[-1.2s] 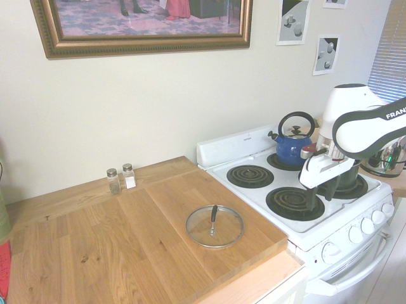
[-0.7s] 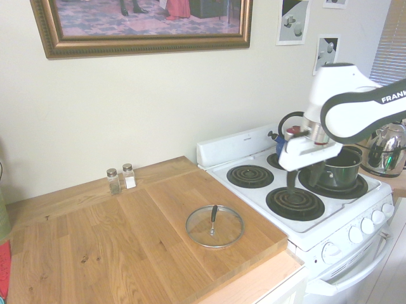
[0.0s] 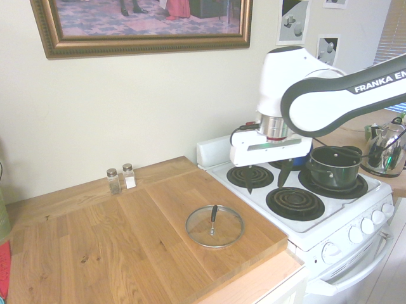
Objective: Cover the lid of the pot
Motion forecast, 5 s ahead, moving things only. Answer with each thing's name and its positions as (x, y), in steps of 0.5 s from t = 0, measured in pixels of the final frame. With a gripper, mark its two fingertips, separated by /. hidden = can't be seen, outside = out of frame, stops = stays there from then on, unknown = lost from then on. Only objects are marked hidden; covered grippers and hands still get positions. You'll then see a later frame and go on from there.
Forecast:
glass pot lid: (214, 225) (214, 225) (214, 225) (214, 225) (214, 225) (216, 226) (218, 224) (236, 203) (269, 171) (301, 155) (323, 151)
robot gripper: (250, 194)/(280, 187) (218, 205)/(250, 202) (203, 214)/(234, 212) (203, 219)/(233, 216) (208, 221)/(229, 218) (213, 222)/(223, 221) (216, 219)/(223, 219) (234, 197)/(241, 196) (269, 164)/(276, 163) (301, 148)/(308, 147) (322, 145)/(329, 144)

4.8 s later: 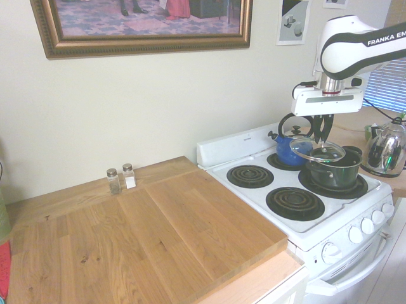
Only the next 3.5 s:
glass pot lid: (317, 149) (328, 153) (332, 152) (335, 152) (336, 155) stops
robot gripper: (317, 143)/(324, 143) (327, 146)/(333, 146) (330, 147)/(337, 147) (333, 147)/(340, 147) (334, 150)/(340, 149) (335, 150)/(342, 150) (334, 149)/(345, 149) (334, 149)/(348, 148)

